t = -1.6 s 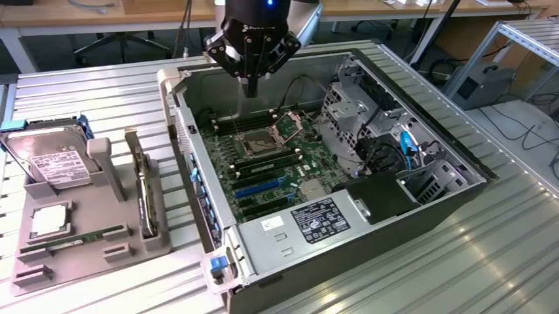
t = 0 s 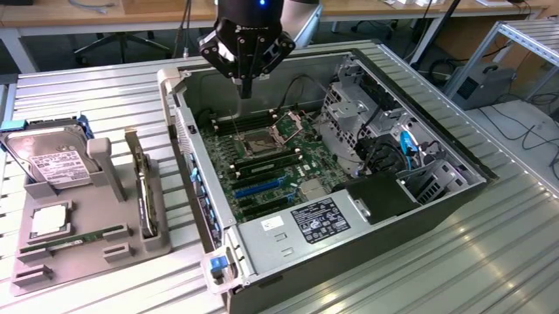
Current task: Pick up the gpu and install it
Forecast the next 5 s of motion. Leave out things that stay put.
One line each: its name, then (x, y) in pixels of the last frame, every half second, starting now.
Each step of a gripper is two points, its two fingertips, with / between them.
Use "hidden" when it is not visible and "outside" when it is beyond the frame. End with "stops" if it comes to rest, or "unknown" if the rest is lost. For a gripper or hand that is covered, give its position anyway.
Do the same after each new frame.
gripper: (244, 94)/(244, 94) (242, 94)/(241, 94) (240, 94)/(240, 94) (239, 95)/(238, 95) (237, 95)/(237, 95) (235, 95)/(235, 95) (234, 95)/(233, 96) stops

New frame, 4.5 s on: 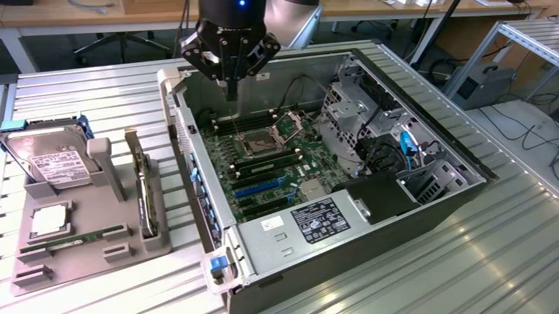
gripper: (231, 96)/(230, 96) (230, 96)/(229, 96) (228, 96)/(228, 97) (227, 97)/(227, 97) (226, 97)/(226, 97) (225, 97)/(225, 97) (224, 97)/(224, 97) (223, 97)/(223, 97) (221, 98)/(220, 98) stops

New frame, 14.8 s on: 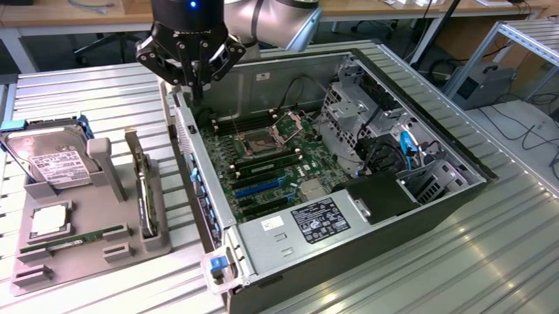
gripper: (198, 102)/(198, 102) (197, 102)/(196, 102) (195, 102)/(195, 102) (194, 102)/(194, 102) (193, 103)/(193, 103) (192, 103)/(191, 103) (191, 103)/(190, 103) (189, 103)/(189, 103) stops

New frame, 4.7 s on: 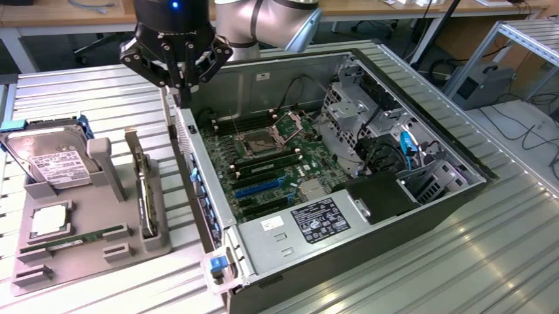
gripper: (186, 104)/(186, 104) (185, 104)/(185, 104) (184, 104)/(184, 104) (183, 104)/(182, 104) (182, 104)/(181, 105) (180, 105)/(180, 105) (179, 105)/(179, 105) (178, 105)/(177, 105) stops

